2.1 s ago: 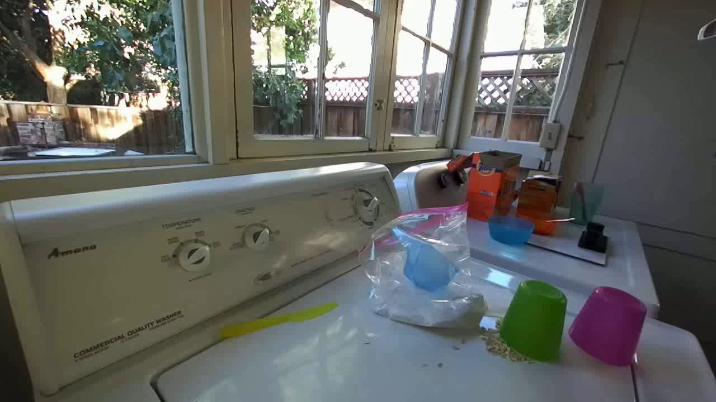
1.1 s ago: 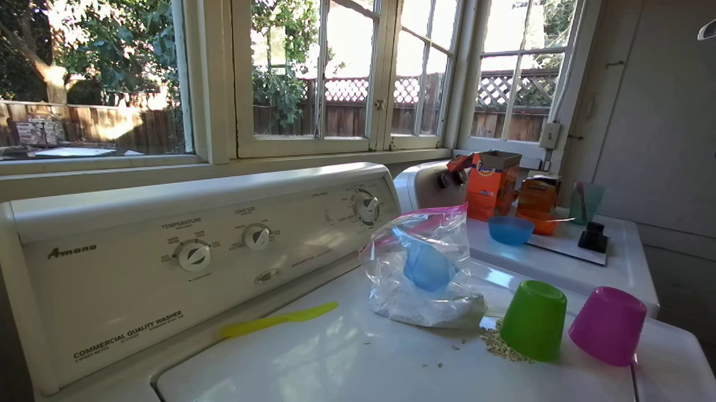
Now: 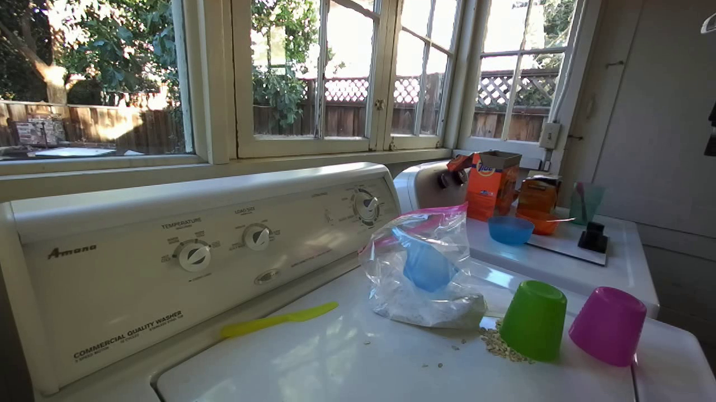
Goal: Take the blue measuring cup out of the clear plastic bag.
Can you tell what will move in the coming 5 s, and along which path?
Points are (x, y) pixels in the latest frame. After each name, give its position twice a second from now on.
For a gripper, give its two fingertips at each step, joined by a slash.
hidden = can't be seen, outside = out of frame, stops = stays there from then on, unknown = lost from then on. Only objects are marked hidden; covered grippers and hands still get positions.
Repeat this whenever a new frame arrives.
gripper: outside (699, 142)/(685, 140) (691, 145)/(673, 142) (678, 161)/(635, 146) (600, 179)/(556, 151) (579, 193)/(537, 166) (568, 184)/(528, 148) (519, 135)/(494, 91) (486, 158)/(468, 118) (482, 165)/(464, 128) (481, 163)/(463, 127)

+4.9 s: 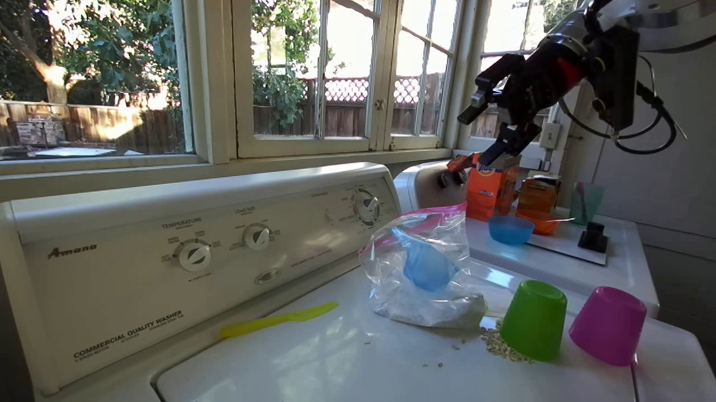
gripper: (481, 164)/(463, 127) (473, 163)/(454, 130) (453, 176)/(444, 166) (432, 182)/(432, 182) (422, 192)/(422, 192) (424, 205)/(423, 205) (423, 218)/(423, 218) (423, 231)/(423, 231) (415, 232)/(412, 232) (421, 233)/(400, 231) (427, 231)/(398, 228)

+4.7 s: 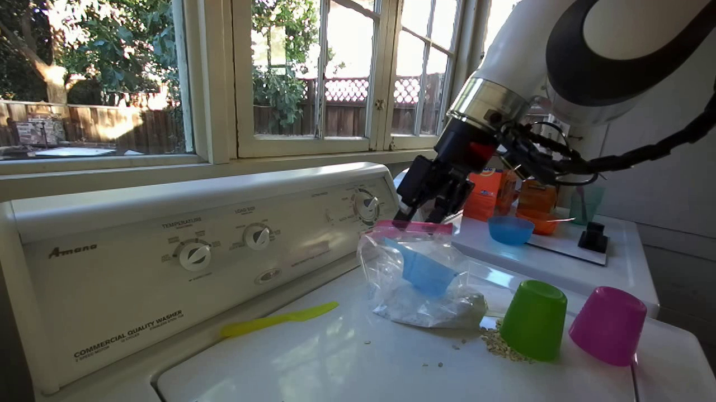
blue measuring cup: (424, 270) (424, 272) (423, 272) (423, 272) (422, 273) (422, 275) (423, 278) (423, 271) (421, 259) (419, 248) (421, 267)
gripper: (425, 232)/(399, 230) (426, 231)/(398, 229) (417, 238)/(402, 237) (424, 237)/(397, 238) (412, 234)/(388, 238) (407, 242)/(385, 250) (407, 249)/(387, 260) (401, 257)/(391, 263) (398, 255)/(395, 257) (399, 228)/(396, 229) (410, 211)/(406, 210)

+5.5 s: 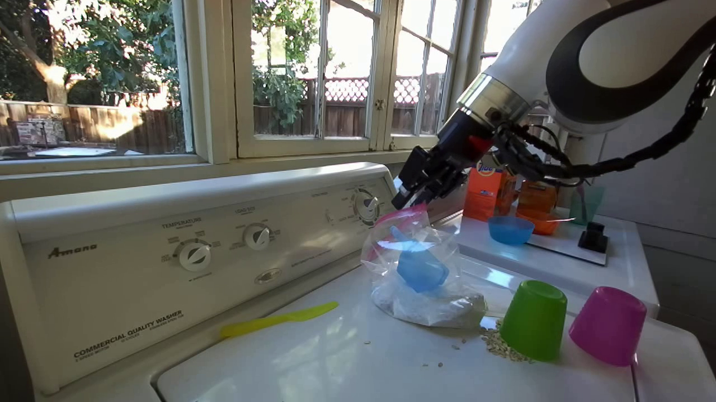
gripper: (413, 211)/(396, 208) (417, 220)/(390, 216) (400, 214)/(387, 211) (388, 216)/(388, 216) (389, 230)/(389, 230) (401, 234)/(396, 234) (410, 233)/(394, 231) (415, 228)/(398, 227) (421, 227)/(399, 225) (416, 220)/(395, 218) (407, 218)/(390, 215)

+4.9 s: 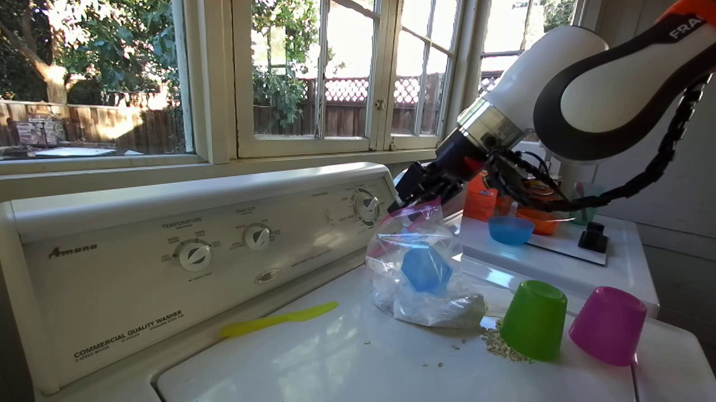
blue measuring cup: (426, 267) (426, 267) (426, 267) (427, 267) (430, 267) (430, 268) (432, 266) (433, 257) (426, 236) (417, 214) (413, 192)
gripper: (409, 218)/(391, 216) (404, 217)/(386, 213) (407, 223)/(388, 220) (411, 239)/(393, 237) (419, 239)/(399, 237) (423, 247)/(403, 247) (423, 256)/(412, 257) (419, 251)/(418, 251) (414, 223)/(412, 223) (406, 201)/(405, 200) (405, 180)/(404, 179)

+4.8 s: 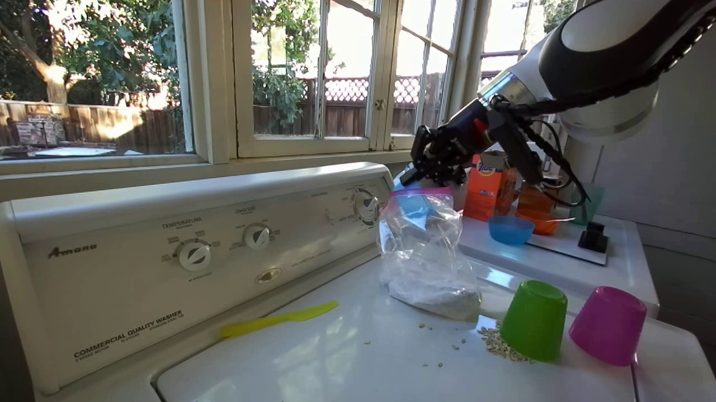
blue measuring cup: (412, 200) (415, 181) (418, 164) (419, 147) (433, 157) (449, 173) (462, 190) (473, 205) (484, 201) (489, 204) (481, 222)
gripper: (403, 186)/(402, 185) (410, 170)/(408, 168) (410, 143)/(409, 141) (409, 123)/(408, 121) (419, 142)/(418, 140) (433, 156)/(432, 155) (451, 188)/(450, 188) (453, 196)/(453, 196) (463, 193)/(463, 193) (474, 195)/(474, 196) (454, 223)/(454, 225)

